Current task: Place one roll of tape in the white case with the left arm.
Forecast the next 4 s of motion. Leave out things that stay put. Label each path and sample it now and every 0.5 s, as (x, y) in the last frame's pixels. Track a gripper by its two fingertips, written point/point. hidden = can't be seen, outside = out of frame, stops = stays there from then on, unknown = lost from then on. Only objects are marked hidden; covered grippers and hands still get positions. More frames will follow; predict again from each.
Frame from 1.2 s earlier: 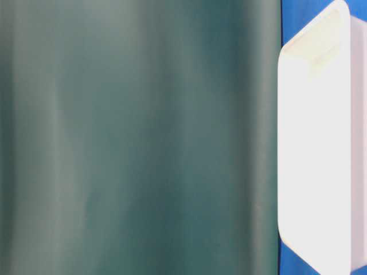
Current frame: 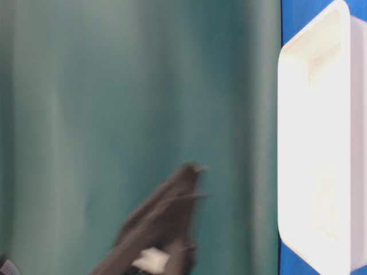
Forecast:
red tape roll: hidden hidden hidden hidden (306, 143) (280, 152) (320, 150) (335, 151) (335, 151)
black robot gripper: (205, 195)/(205, 168) outside outside outside (335, 151)/(323, 144) (301, 152)/(292, 149) (338, 145)/(329, 144) (299, 151)/(292, 150) (226, 168)/(222, 164)

